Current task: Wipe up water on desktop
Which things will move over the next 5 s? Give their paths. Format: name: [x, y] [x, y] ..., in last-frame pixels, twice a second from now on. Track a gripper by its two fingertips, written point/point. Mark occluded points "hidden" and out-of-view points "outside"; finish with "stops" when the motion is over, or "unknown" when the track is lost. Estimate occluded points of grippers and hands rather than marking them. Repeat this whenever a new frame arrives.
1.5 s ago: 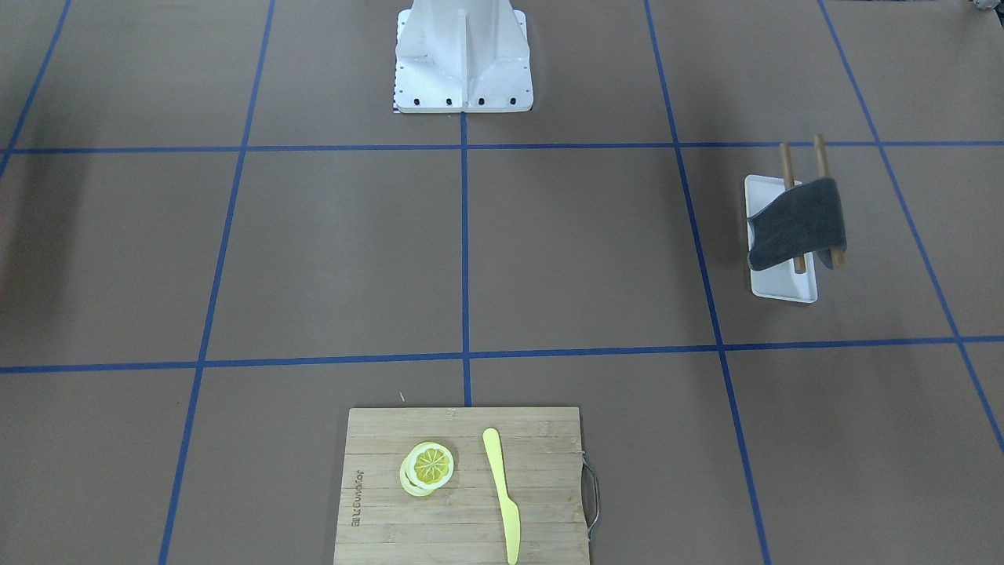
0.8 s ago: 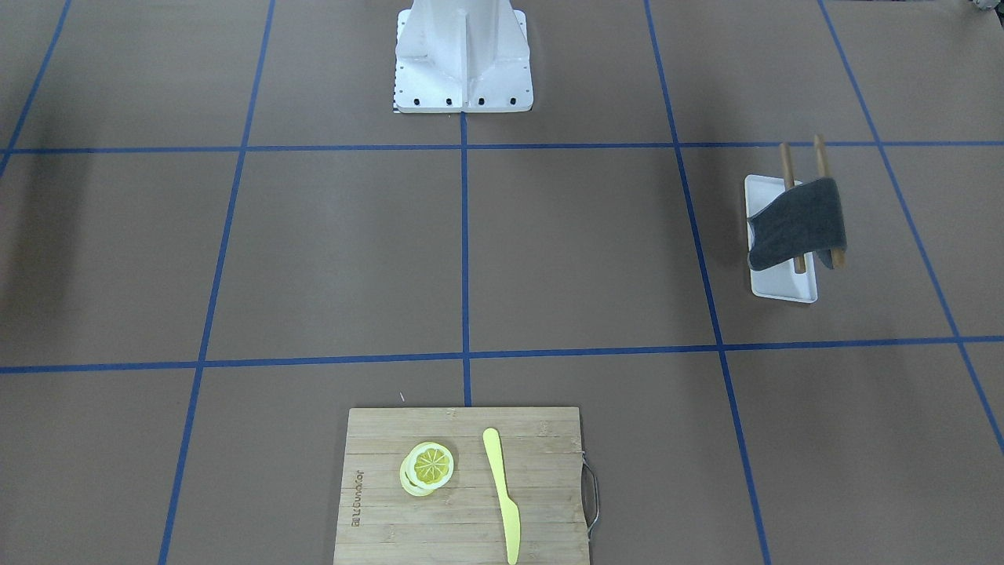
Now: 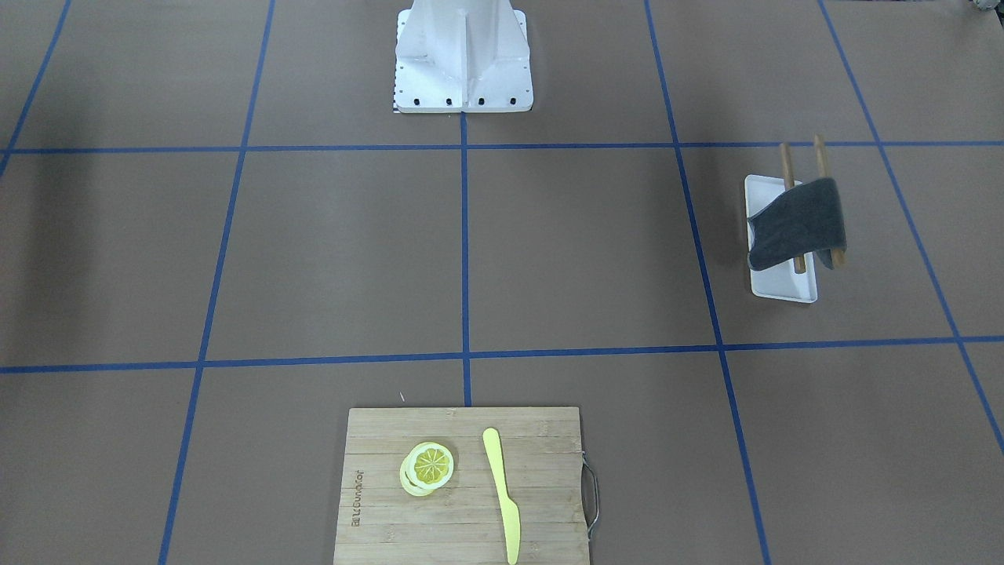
grey and pink cloth: [797, 224] [797, 224] [797, 224] [797, 224] [797, 224] [797, 224] [797, 226] [797, 228] [799, 230] [782, 230] [730, 228]
robot's left gripper: outside outside outside outside/[960, 200] [928, 229]/[877, 209] [878, 239]/[841, 224] [858, 245]/[837, 236] [846, 242]/[837, 238] [842, 239]/[841, 238] [831, 230]/[829, 229] [799, 230]/[798, 229]

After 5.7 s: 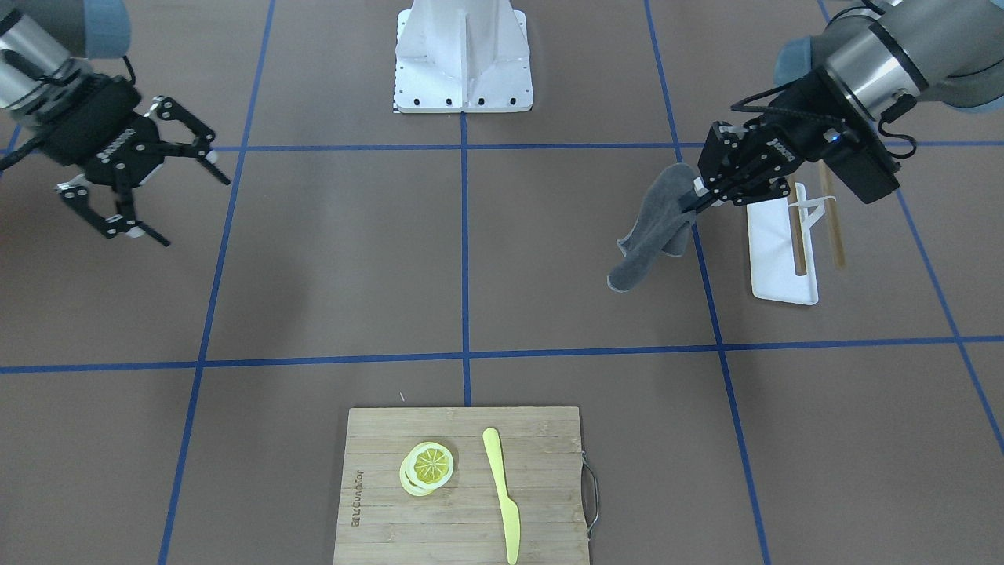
grey and pink cloth: [657, 226] [599, 197] [540, 169] [490, 138] [478, 113] [477, 113] [472, 126] [460, 160] [426, 210] [389, 231] [261, 292]
robot's left gripper: [684, 211]/[682, 210] [594, 181]/[592, 180] [530, 146]/[529, 144] [506, 107]/[504, 105] [490, 81]/[488, 79] [488, 81]/[487, 79] [488, 82]/[486, 80] [497, 105]/[481, 82] [537, 157]/[492, 105] [619, 223]/[567, 181] [757, 274]/[691, 239]
robot's right gripper: [224, 188]/[168, 243] [365, 149]/[334, 205] [433, 129]/[413, 179] [443, 130]/[427, 174] [442, 139]/[428, 176] [436, 156]/[432, 167] [431, 163]/[430, 164] [418, 175]/[417, 176] [378, 201]/[377, 202] [318, 233]/[317, 234] [216, 274]/[214, 275]

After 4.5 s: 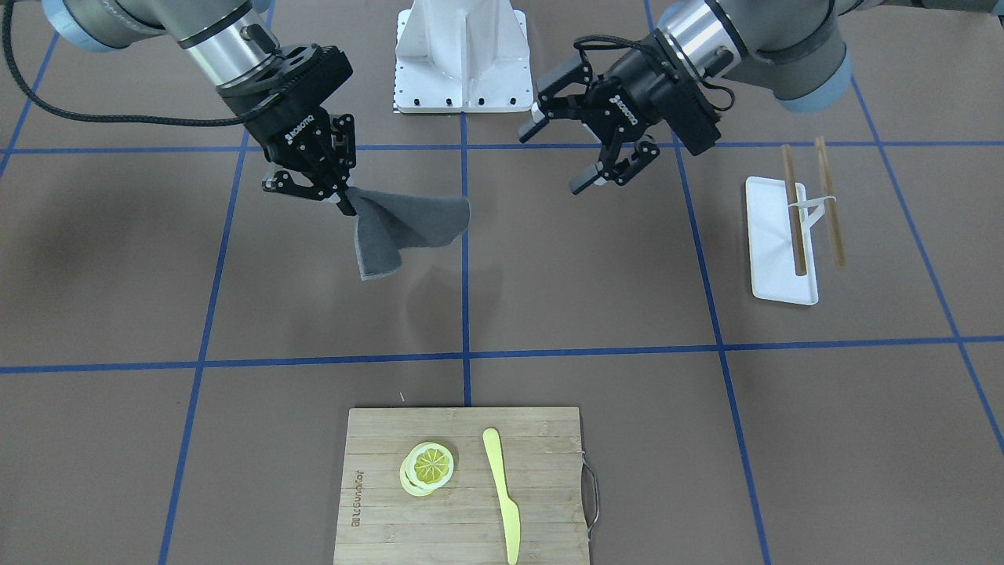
grey and pink cloth: [400, 226] [272, 287] [175, 303] [104, 284] [51, 250] [38, 251] [69, 252] [158, 254] [247, 256] [197, 244] [134, 231]
robot's left gripper: [612, 218]/[560, 176] [740, 270]/[675, 236] [970, 283]/[891, 255] outside outside outside stops
robot's right gripper: [326, 229]/[324, 230] [225, 271]/[223, 273] [130, 288]/[128, 289] [51, 256]/[48, 257] outside outside outside [149, 280]/[147, 280] [280, 217]/[278, 218] [182, 199]/[180, 199] [53, 204]/[51, 204]

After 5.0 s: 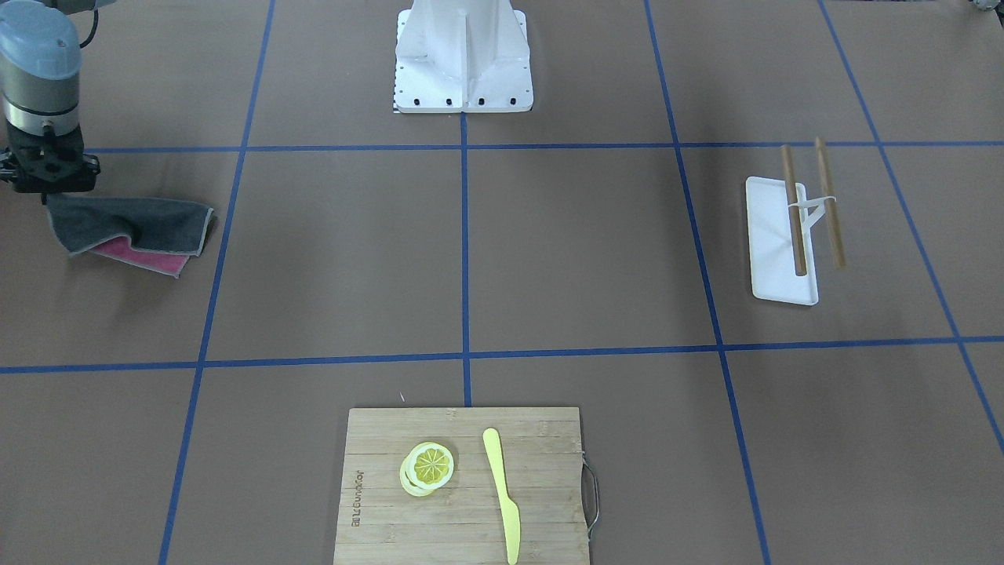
grey and pink cloth: [132, 231] [77, 235] [92, 240] [199, 232] [260, 223] [201, 218] [143, 213] [120, 220] [102, 230] [179, 228] [250, 215]
robot's right gripper: [50, 204]/[48, 204] outside [50, 243]/[48, 243] [259, 231]/[257, 231] [304, 202]/[303, 202] [192, 197]/[191, 197] [64, 195]/[62, 194] outside [30, 226]/[28, 226] [190, 227]/[188, 228] [328, 186]/[327, 186]

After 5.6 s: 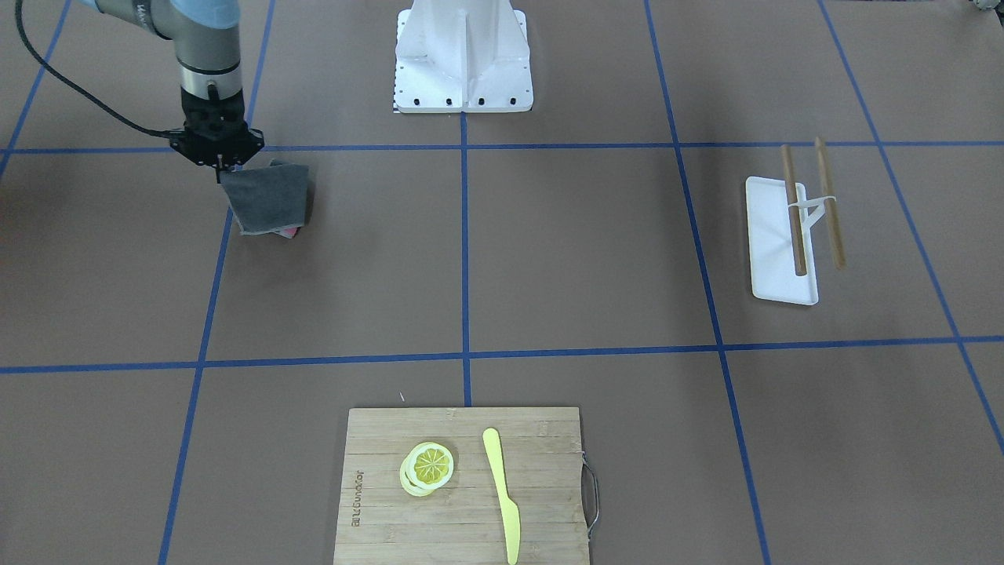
grey and pink cloth: [268, 199] [187, 216] [106, 233] [24, 250] hidden hidden hidden hidden hidden hidden hidden
robot's right gripper: [228, 184]/[227, 184] [80, 183]/[78, 183] outside outside outside outside outside outside outside outside outside

